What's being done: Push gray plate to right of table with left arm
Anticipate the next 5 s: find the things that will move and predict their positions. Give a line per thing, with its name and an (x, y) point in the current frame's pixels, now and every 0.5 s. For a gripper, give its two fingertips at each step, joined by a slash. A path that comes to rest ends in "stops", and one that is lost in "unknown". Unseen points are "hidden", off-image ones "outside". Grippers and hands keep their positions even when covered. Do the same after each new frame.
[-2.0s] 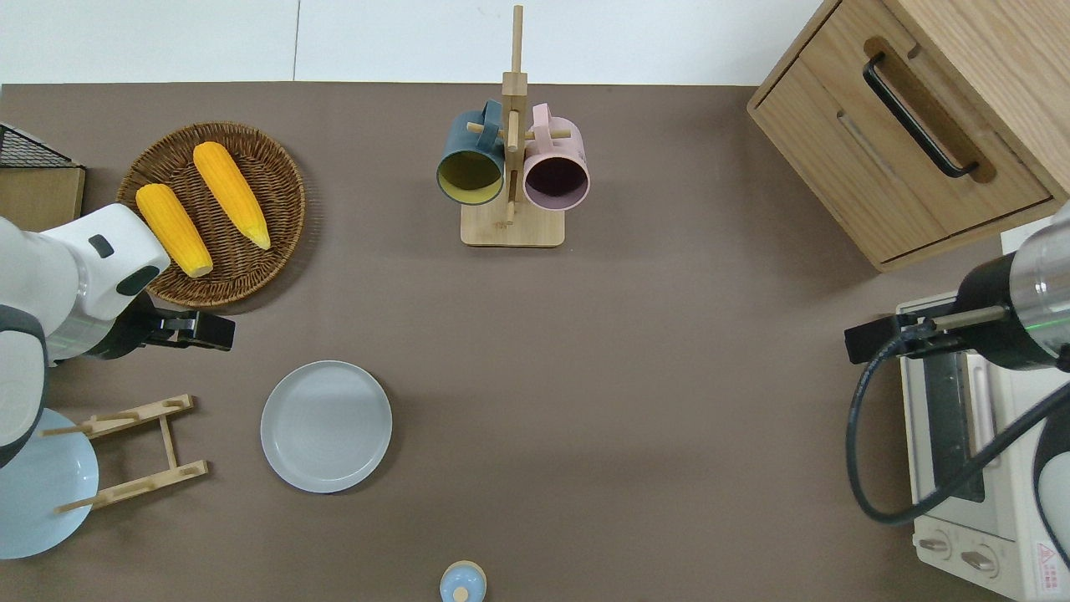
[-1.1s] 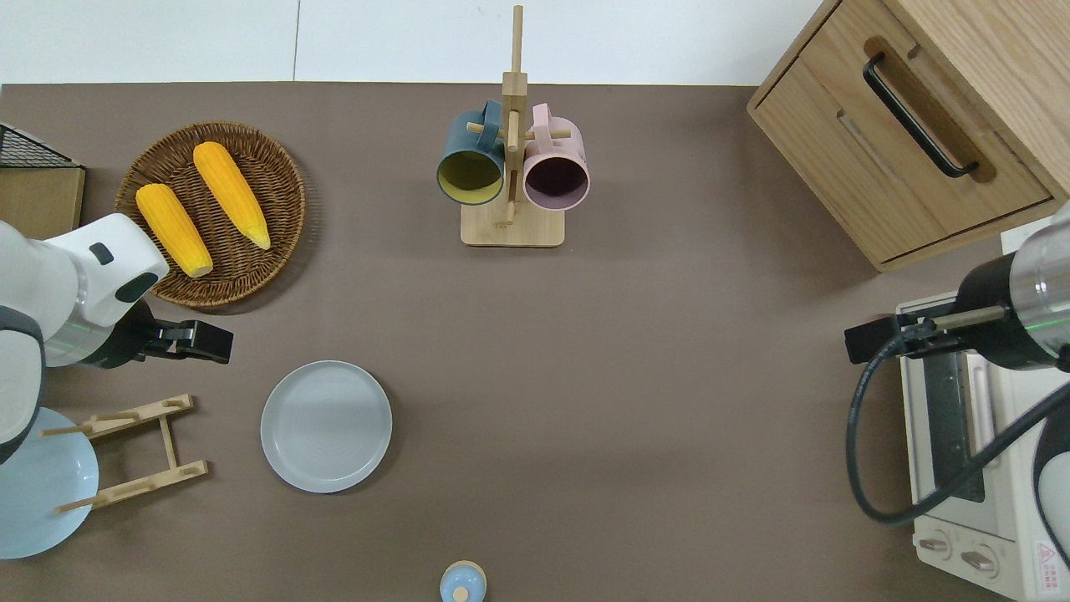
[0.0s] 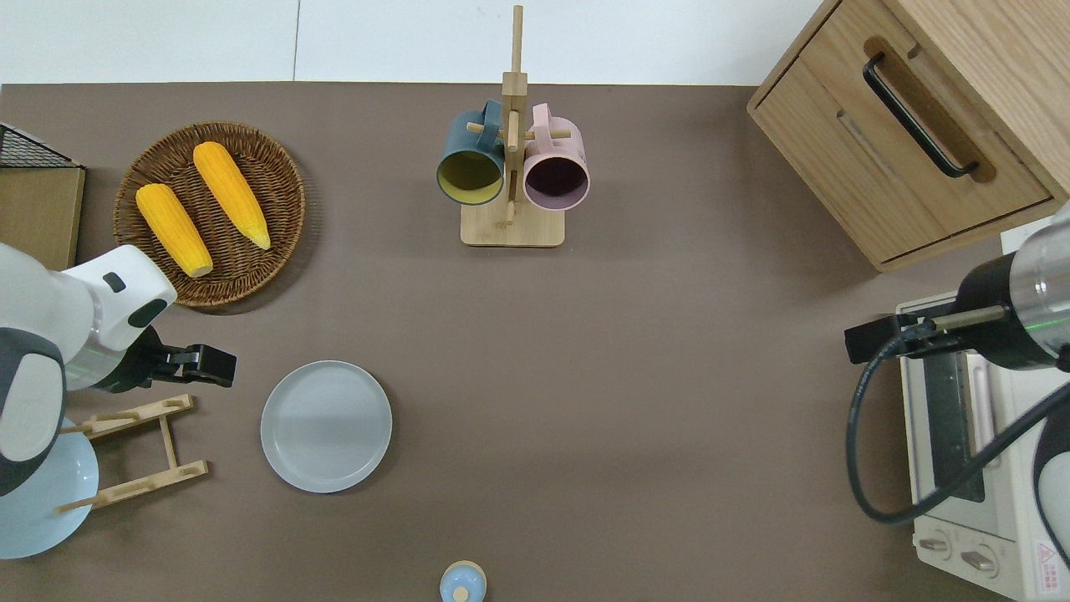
gray plate: (326, 426) (326, 426) (326, 426) (326, 426) (326, 426) (325, 428) (327, 429) (359, 427) (439, 425) (519, 423) (578, 420)
robot's left gripper: (249, 404)/(178, 406) (269, 430)/(203, 432) (278, 436)/(215, 438) (289, 437)/(228, 438) (292, 436)/(234, 438) (274, 436)/(264, 436) (274, 434)/(272, 434) (324, 437)/(321, 437) (382, 446)/(380, 446) (466, 445)/(464, 446) (536, 439)/(534, 440)

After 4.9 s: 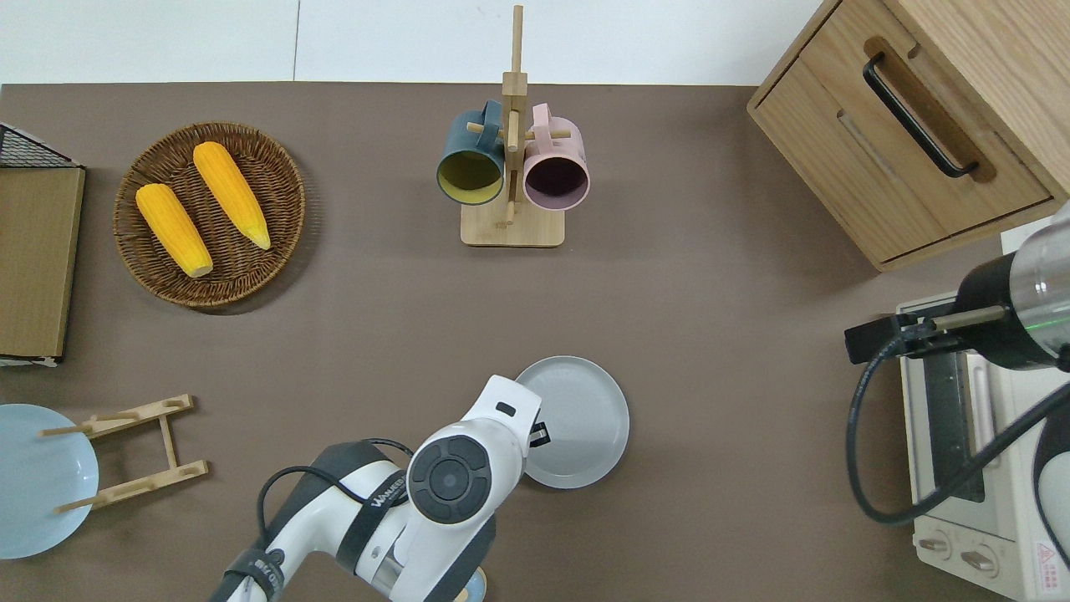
gray plate: (567, 421) (646, 409) (673, 404) stops
robot's left gripper: (528, 440)/(526, 441) (594, 433)/(592, 434) (624, 427)/(622, 428) (635, 420)/(614, 430) (635, 396)/(582, 424) (547, 355)/(486, 379) (418, 304)/(344, 320) (268, 303)/(185, 314) (252, 356)/(170, 364) (236, 412)/(153, 423) (237, 402)/(154, 420)

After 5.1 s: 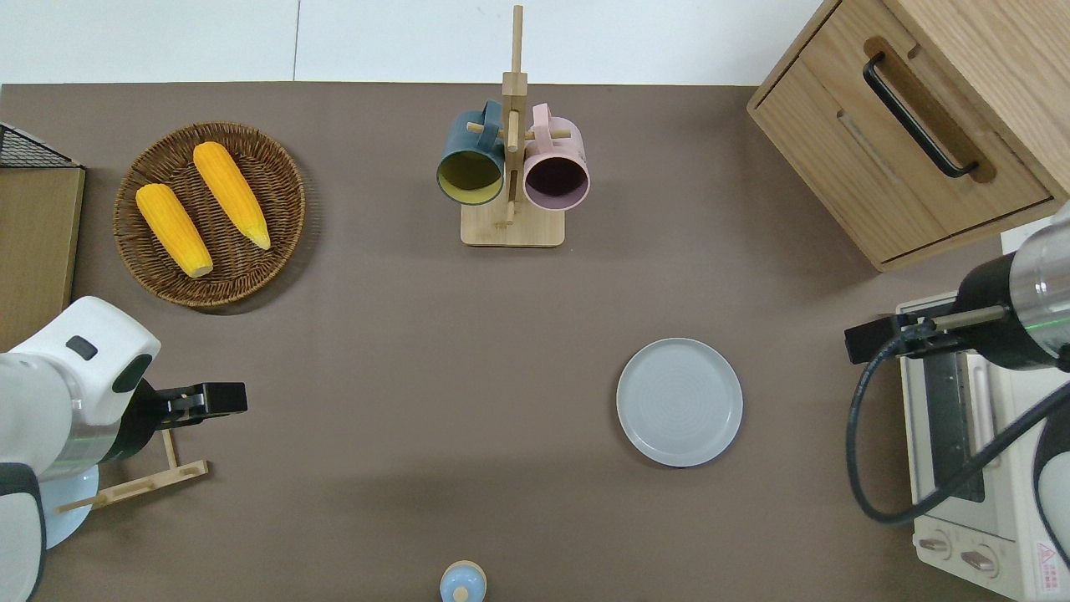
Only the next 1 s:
robot's left gripper: (240, 402)/(157, 420) (241, 407)/(158, 425) (220, 397)/(133, 416)

